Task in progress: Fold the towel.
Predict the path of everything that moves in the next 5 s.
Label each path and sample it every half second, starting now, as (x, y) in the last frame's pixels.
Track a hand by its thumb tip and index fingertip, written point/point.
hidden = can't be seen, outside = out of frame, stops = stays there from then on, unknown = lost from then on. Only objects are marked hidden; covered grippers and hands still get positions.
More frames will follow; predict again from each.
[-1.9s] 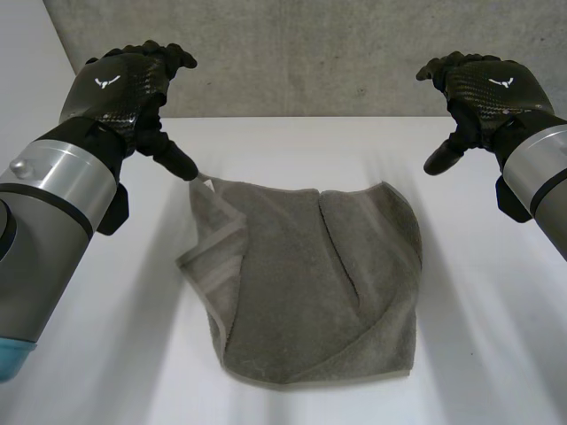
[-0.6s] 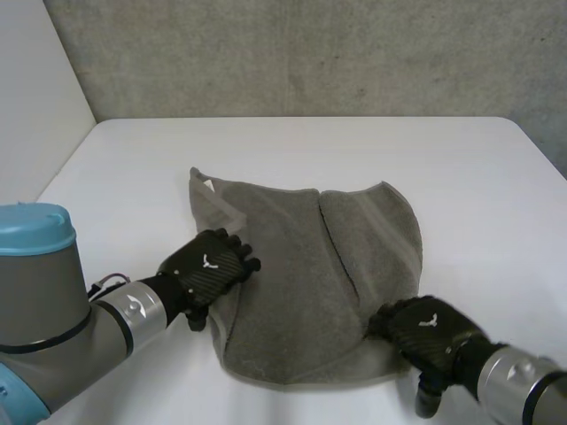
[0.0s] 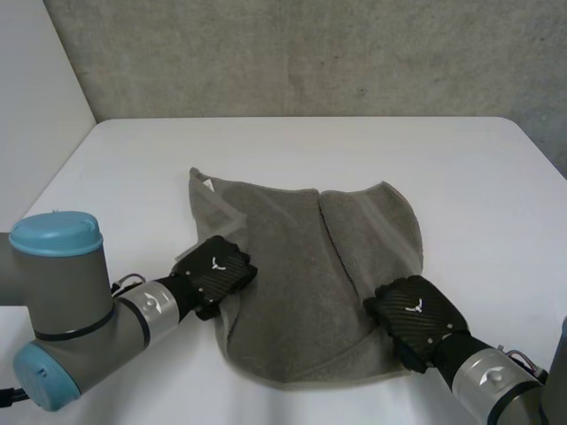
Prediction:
gray towel: (307, 279) (323, 249) (318, 271) (311, 283) (305, 282) (305, 283) (324, 258) (332, 178) (310, 39) (305, 171) (312, 211)
left hand: (207, 315)/(253, 272) (183, 258)/(236, 200) (203, 252)/(231, 214) (212, 241)/(223, 216) (208, 236)/(217, 212) (207, 242)/(215, 218) (164, 222)/(173, 196) (126, 157)/(134, 131) (130, 51)/(135, 25) (164, 220)/(179, 199) (167, 262)/(180, 238)
right hand: (401, 359)/(368, 306) (434, 258)/(410, 206) (428, 249)/(396, 191) (416, 279)/(381, 220) (418, 295)/(391, 244) (437, 277)/(419, 235) (488, 229)/(469, 194) (519, 143)/(500, 116) (494, 35)/(486, 19) (444, 209)/(425, 184) (464, 268)/(442, 234)

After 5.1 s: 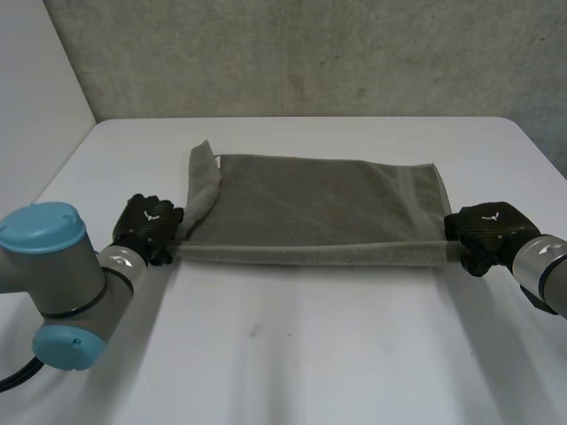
gray towel: (314, 211) (307, 210) (311, 226) (330, 63) (299, 172) (292, 221) (292, 229) (292, 229) (292, 229) (292, 229) (295, 224)
left hand: (166, 260)/(177, 236) (122, 236)/(137, 213) (111, 240)/(126, 212) outside (149, 235)/(160, 215) (152, 270)/(161, 241) (148, 295)/(159, 254) (119, 287)/(145, 229) (126, 294)/(148, 259) (133, 313)/(157, 272) (126, 301)/(149, 267)
right hand: (472, 270)/(450, 236) (480, 252)/(459, 219) (502, 233)/(477, 193) outside (443, 225)/(422, 198) (459, 249)/(437, 220) (470, 269)/(448, 238) (468, 272)/(446, 241) (468, 273)/(445, 242) (467, 274)/(445, 244) (475, 266)/(452, 234)

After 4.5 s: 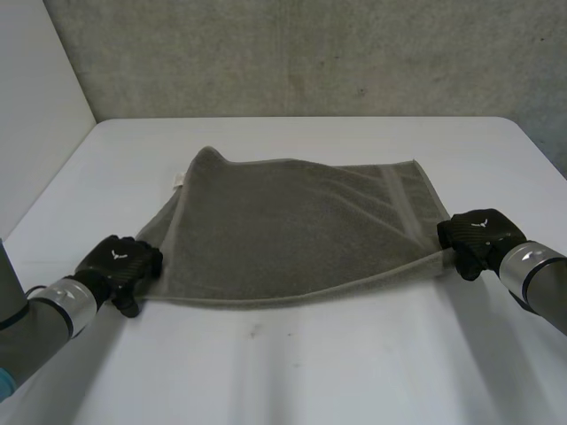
gray towel: (292, 229) (295, 224) (297, 219) (299, 214) (310, 224) (321, 234) (328, 240) (328, 240) (376, 249) (316, 248) (312, 250)
left hand: (133, 313)/(157, 272) (126, 301)/(149, 267) (119, 290)/(141, 261) (112, 278)/(134, 256) (140, 257)/(163, 219) (167, 235)/(192, 183) (177, 230)/(207, 164) (172, 263)/(192, 181) (167, 244)/(182, 157) (175, 241)/(191, 152) (196, 232)/(215, 140)
right hand: (467, 274)/(445, 244) (475, 266)/(452, 234) (483, 257)/(459, 223) (491, 248)/(467, 212) (485, 235)/(460, 193) (479, 223)/(454, 174) (483, 220)/(459, 158) (488, 267)/(470, 243) (538, 191)/(520, 158) (268, 272)/(248, 241) (368, 260)/(336, 211)

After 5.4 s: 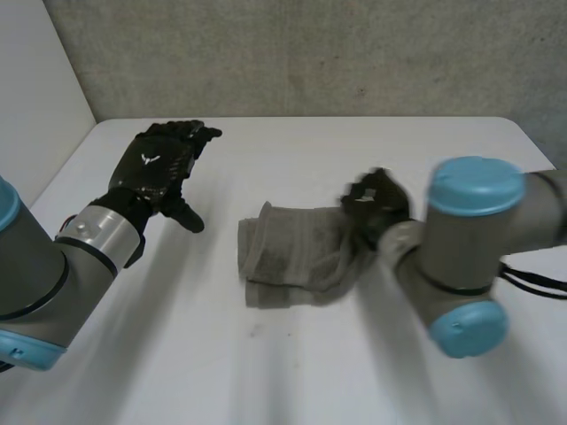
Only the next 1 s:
gray towel: (307, 254) (294, 256) (282, 257)
left hand: (199, 228)/(219, 134) (222, 254)/(236, 168) (244, 280)/(253, 203)
right hand: (365, 241)/(346, 208) (342, 263)/(322, 216) (319, 286)/(298, 224)

